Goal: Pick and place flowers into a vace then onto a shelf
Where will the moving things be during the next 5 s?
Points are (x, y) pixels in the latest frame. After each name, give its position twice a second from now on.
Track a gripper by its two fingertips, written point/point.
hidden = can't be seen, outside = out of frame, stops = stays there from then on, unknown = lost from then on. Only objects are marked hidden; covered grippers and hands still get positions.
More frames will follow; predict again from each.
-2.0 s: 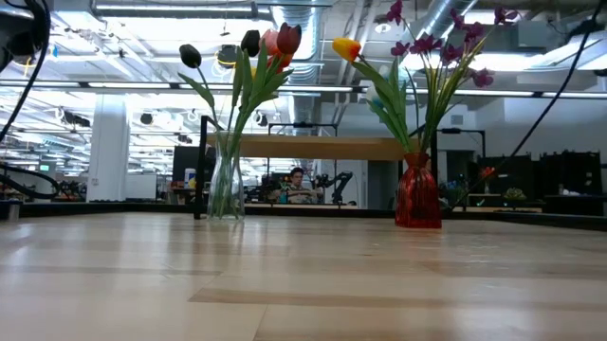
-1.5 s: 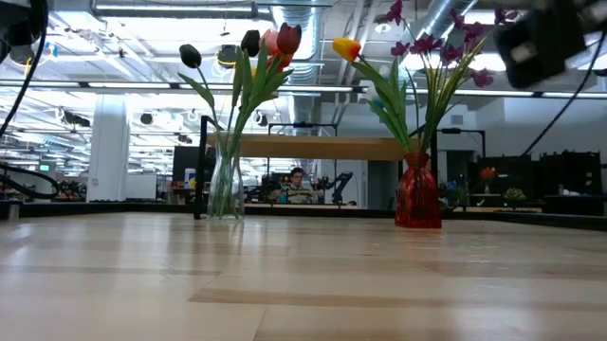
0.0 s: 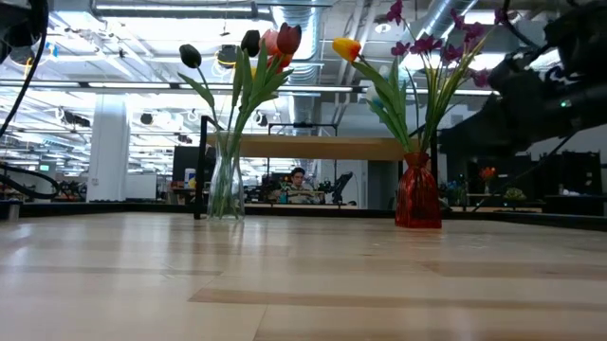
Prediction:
red ribbed flower vase: (417, 190) (415, 190) (414, 190) (414, 190) (414, 190) (415, 190) (416, 189) (417, 189) (415, 154) (407, 111) (393, 89)
robot's right gripper: (437, 140)/(439, 151) (416, 158)/(424, 162) (415, 159)/(425, 162) (409, 164)/(421, 166) (390, 177)/(402, 175) (388, 175)/(401, 173) (390, 175)/(400, 173) (391, 169)/(398, 169) (391, 129)/(397, 133) (387, 92)/(392, 98) (367, 59)/(373, 65)

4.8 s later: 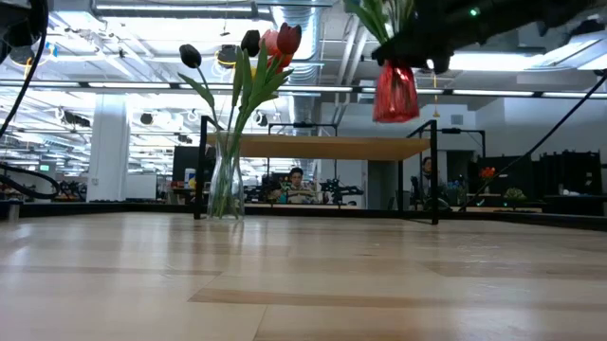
red ribbed flower vase: (396, 85) (390, 95) (387, 102) (385, 110) (383, 116) stops
robot's left gripper: outside outside outside outside outside outside outside outside (189, 12)/outside (223, 112)/(249, 106) (183, 100)/(204, 103)
robot's right gripper: (373, 61)/(378, 67) (370, 72)/(375, 77) (367, 94)/(372, 99) (362, 100)/(367, 103) (362, 104)/(370, 110) (376, 94)/(383, 100) (398, 83)/(401, 91) (445, 23)/(435, 44) (478, 15)/(460, 41) (508, 19)/(482, 46) (496, 33)/(479, 55)

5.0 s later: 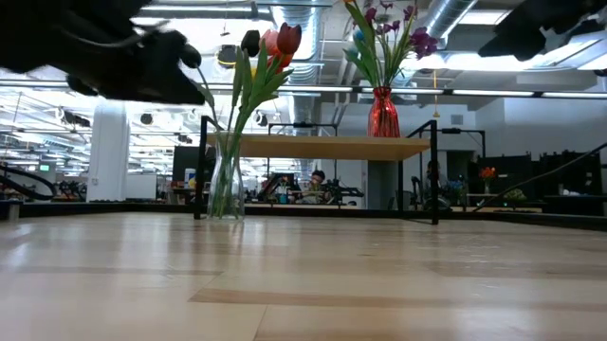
robot's left gripper: (183, 100)/(204, 103) (189, 121)/(213, 120) (195, 121)/(219, 121) (193, 122)/(220, 125) (189, 116)/(220, 123) (192, 127)/(225, 130) (194, 131)/(228, 134) (197, 136)/(231, 138) (189, 145)/(223, 144) (193, 140)/(227, 139) (180, 106)/(212, 107)
robot's right gripper: (496, 33)/(479, 55) (486, 37)/(475, 57) (484, 39)/(475, 58) (484, 38)/(475, 58) (484, 39)/(476, 59) (486, 42)/(477, 62) (486, 43)/(478, 63) (486, 43)/(478, 63) (483, 38)/(475, 58) stops

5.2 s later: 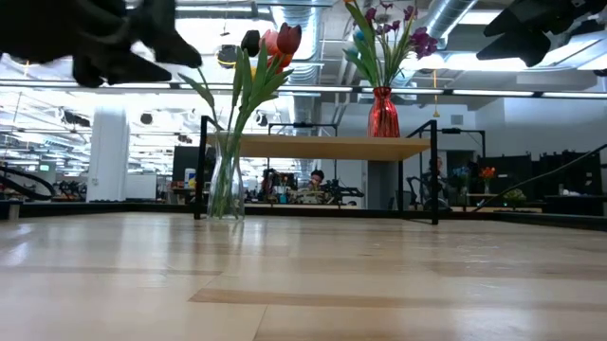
robot's left gripper: (172, 75)/(201, 66) (189, 95)/(211, 76) (197, 76)/(200, 54) (194, 90)/(193, 68) (211, 130)/(227, 122) (204, 135)/(225, 131) (213, 143)/(233, 139) (225, 144)/(244, 141) stops
robot's right gripper: (482, 37)/(476, 60) (488, 33)/(479, 59) (510, 40)/(491, 67) (492, 48)/(481, 70) (488, 51)/(478, 71) (487, 51)/(478, 71) (487, 51)/(478, 70) (485, 52)/(478, 71) (497, 49)/(482, 69) stops

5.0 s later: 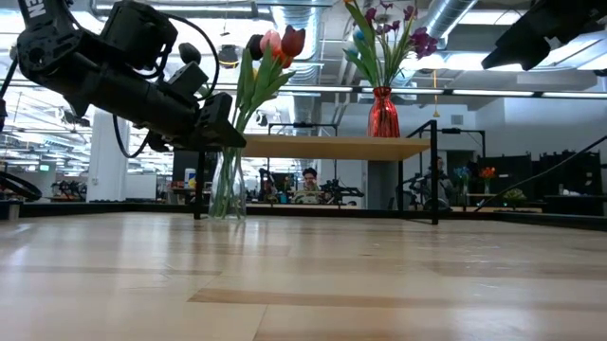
clear glass tulip vase: (230, 176) (230, 176) (230, 176) (229, 175) (232, 165) (240, 144) (250, 119) (261, 95) (259, 74) (248, 75) (250, 87)
robot's left gripper: (226, 147)/(245, 144) (229, 147)/(242, 145) (229, 145)/(243, 143) (230, 141)/(243, 138) (231, 134)/(244, 131) (237, 113)/(249, 108) (239, 87)/(251, 79) (248, 63)/(260, 53) (244, 37)/(256, 27) (235, 43)/(244, 33) (242, 59)/(251, 51)

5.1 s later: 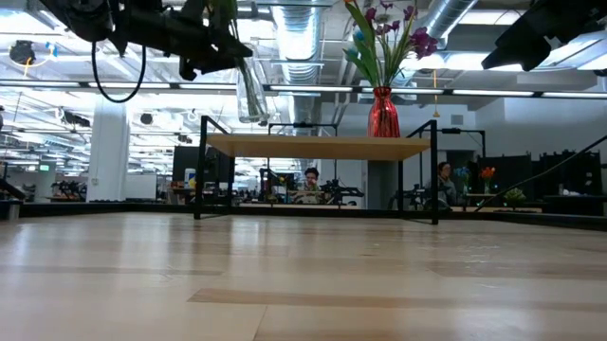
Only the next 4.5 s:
clear glass tulip vase: (250, 89) (256, 97) (261, 105) stops
robot's left gripper: (242, 61)/(250, 53) (250, 81)/(258, 73) (258, 87)/(267, 81) (258, 88)/(267, 82) (258, 88)/(268, 81) (254, 90)/(265, 84) (241, 79)/(251, 73) (224, 79)/(235, 73) (211, 37)/(216, 21) (188, 44)/(183, 26)
robot's right gripper: (495, 48)/(481, 68) (494, 46)/(480, 67) (494, 46)/(480, 67) (494, 46)/(480, 67) (494, 46)/(480, 67) (494, 46)/(480, 67) (495, 46)/(481, 67) (495, 46)/(481, 67) (486, 42)/(477, 65) outside/(505, 26)

